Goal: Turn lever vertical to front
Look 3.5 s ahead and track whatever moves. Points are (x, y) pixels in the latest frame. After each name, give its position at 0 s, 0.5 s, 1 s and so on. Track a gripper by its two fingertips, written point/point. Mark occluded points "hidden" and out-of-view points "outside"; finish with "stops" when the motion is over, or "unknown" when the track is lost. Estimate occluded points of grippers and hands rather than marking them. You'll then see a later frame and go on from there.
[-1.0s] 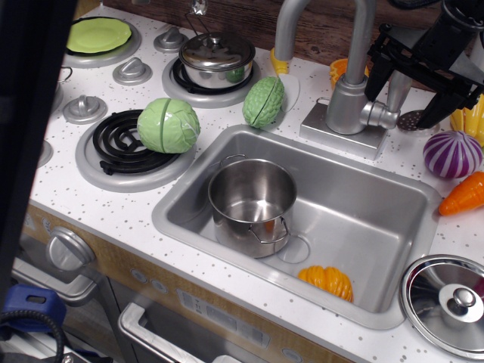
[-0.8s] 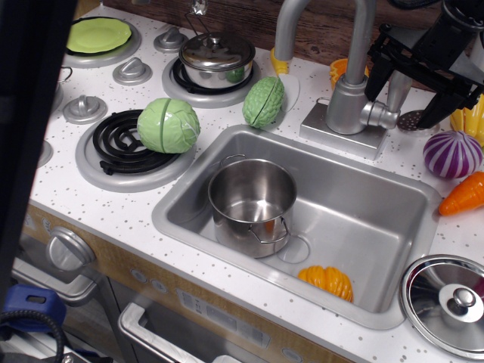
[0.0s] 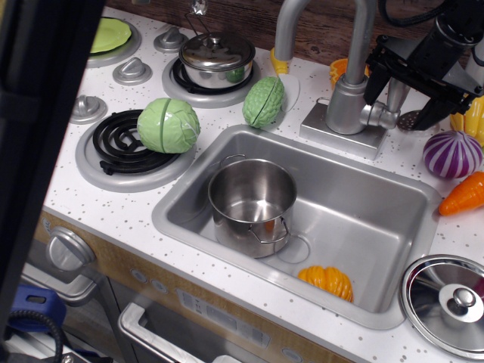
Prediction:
gray faucet lever: (396, 97) (396, 95) (396, 95) (396, 97) (392, 107) (389, 117) (385, 127) (383, 135)
black robot gripper: (369, 101)/(418, 128) (369, 84)/(415, 112) (375, 62)/(420, 91) (383, 73)/(413, 90) (379, 94)/(407, 107) (375, 115)/(401, 124) (371, 132)/(396, 140) (368, 145)/(391, 152)

